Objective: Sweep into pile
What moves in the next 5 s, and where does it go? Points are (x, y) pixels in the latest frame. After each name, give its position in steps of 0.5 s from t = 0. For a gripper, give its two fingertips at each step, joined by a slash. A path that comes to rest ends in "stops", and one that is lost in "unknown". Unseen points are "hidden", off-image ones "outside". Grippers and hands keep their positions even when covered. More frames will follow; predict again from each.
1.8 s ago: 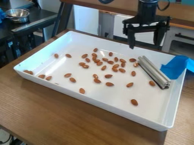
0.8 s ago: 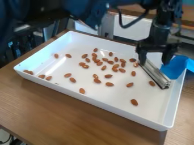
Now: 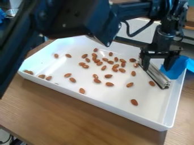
silver aluminum bar: (154, 72) (153, 73) (140, 73) (111, 72) (73, 71) (50, 69) (78, 61) (113, 57) (130, 73) (147, 89) (147, 95)
brown almonds: (97, 70) (97, 70) (95, 70) (88, 70) (72, 69) (61, 68) stops
black robot gripper: (145, 71)/(167, 71) (147, 77)/(159, 75) (133, 78)/(146, 76) (105, 77)/(118, 75) (67, 75)/(79, 74) (44, 73)/(57, 73) (72, 66)/(85, 65) (107, 62)/(119, 60) (123, 77)/(136, 77) (140, 93)/(154, 94) (140, 96)/(153, 98)

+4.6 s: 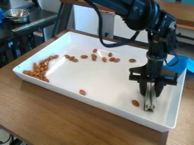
silver aluminum bar: (151, 92) (146, 95) (122, 91) (94, 86) (76, 77) (73, 65) (71, 53) (100, 59) (129, 66) (134, 68) (123, 66)
brown almonds: (60, 68) (60, 68) (60, 68) (58, 68) (57, 68) (56, 68) stops
black robot gripper: (143, 96)/(157, 97) (139, 97)/(152, 99) (116, 91)/(129, 94) (89, 85)/(101, 88) (71, 76)/(83, 80) (69, 64)/(80, 68) (67, 53)/(78, 57) (95, 61)/(107, 64) (124, 69)/(135, 71) (129, 71)/(140, 73) (118, 70)/(129, 72)

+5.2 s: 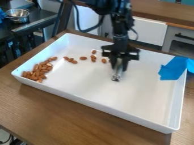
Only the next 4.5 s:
silver aluminum bar: (119, 65) (102, 58) (94, 53) (94, 52) (83, 57) (67, 64) (58, 69) (67, 69) (118, 56) (152, 63)
brown almonds: (55, 67) (52, 67) (51, 66) (51, 66) (48, 68) (43, 71) (39, 74) (38, 75) (40, 74) (40, 74)
black robot gripper: (113, 69)/(124, 71) (97, 63)/(107, 63) (89, 59)/(99, 57) (89, 57)/(98, 54) (78, 63)/(87, 59) (62, 69)/(71, 65) (53, 74)/(62, 69) (62, 75)/(72, 70) (112, 63)/(123, 59) (145, 69)/(157, 65)

